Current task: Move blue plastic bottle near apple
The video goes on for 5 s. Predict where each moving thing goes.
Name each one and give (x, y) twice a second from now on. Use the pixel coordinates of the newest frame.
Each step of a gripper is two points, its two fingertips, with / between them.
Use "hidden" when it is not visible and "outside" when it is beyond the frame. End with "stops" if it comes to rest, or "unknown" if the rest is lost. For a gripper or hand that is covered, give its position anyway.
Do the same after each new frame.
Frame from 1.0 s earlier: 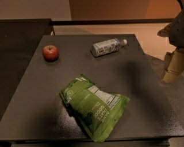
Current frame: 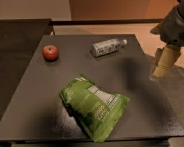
robot gripper: (154, 79)/(151, 32) (145, 72)/(140, 30) (136, 65)/(130, 28) (131, 59)/(123, 27) (126, 56)/(116, 26) (122, 54)/(110, 27) (119, 56)/(106, 30) (116, 58)/(103, 34) (113, 60)/(101, 40) (108, 57)/(102, 43) (105, 56)/(100, 43)

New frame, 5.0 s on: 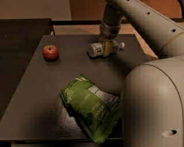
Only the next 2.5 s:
blue-labelled plastic bottle: (105, 49) (99, 49) (92, 51) (86, 53) (81, 53) (75, 53)
robot gripper: (105, 56)/(100, 43) (99, 57)/(94, 43) (93, 59)/(87, 45) (87, 61)/(81, 47) (82, 61)/(76, 47) (77, 61)/(70, 47)

